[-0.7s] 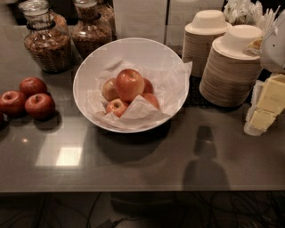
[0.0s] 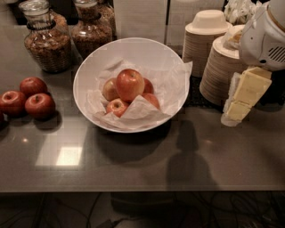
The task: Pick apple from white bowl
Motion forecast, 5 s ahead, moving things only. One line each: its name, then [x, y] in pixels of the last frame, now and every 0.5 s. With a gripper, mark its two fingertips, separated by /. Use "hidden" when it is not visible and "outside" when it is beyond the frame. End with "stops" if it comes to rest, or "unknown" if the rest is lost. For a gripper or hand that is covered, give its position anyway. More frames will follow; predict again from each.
robot gripper with yellow fingers: [228, 123]/[224, 44] [209, 115]/[209, 40] [189, 106]/[194, 37] [171, 97]/[180, 33] [159, 88]/[169, 28] [142, 91]/[155, 35] [124, 94]/[140, 42] [114, 97]/[132, 49] [118, 104]/[135, 56] [118, 106]/[134, 60] [121, 109]/[137, 63]

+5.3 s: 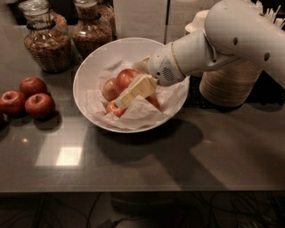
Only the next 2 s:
large red-yellow apple: [130, 85] [130, 85] [130, 85] [127, 64] [124, 43]
robot gripper with yellow fingers: [118, 105]/[130, 69] [119, 97]/[126, 75] [119, 97]/[126, 75] [117, 78]/[123, 51] [115, 60]/[121, 28]

